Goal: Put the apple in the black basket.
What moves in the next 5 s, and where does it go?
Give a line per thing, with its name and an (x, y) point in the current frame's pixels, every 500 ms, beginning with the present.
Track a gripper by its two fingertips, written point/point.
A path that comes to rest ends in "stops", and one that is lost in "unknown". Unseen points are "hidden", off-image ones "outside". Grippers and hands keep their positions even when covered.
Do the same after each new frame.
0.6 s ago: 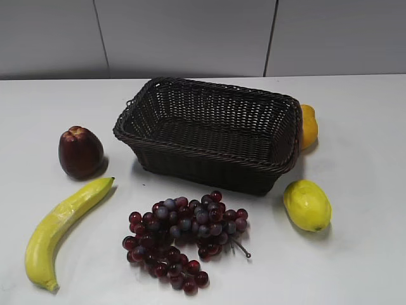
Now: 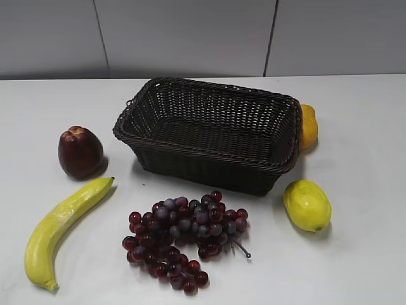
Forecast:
dark red apple: (81, 152) (81, 152) (81, 152) (81, 152) (80, 147) (75, 111) (70, 75) (116, 93) (167, 115) (211, 135) (212, 136)
robot's left gripper: outside outside outside outside/(28, 66) (62, 120)/(92, 127) (68, 145)/(96, 153) (53, 81)/(83, 92) (162, 28)/(189, 46) (205, 99)/(228, 117) (205, 124)/(231, 143) (144, 47)/(176, 62)

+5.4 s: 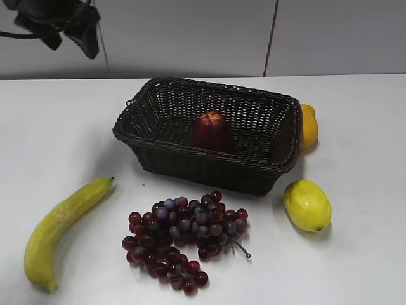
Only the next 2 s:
robot's left gripper: (64, 47)/(95, 56) (9, 67)/(42, 70) outside outside outside

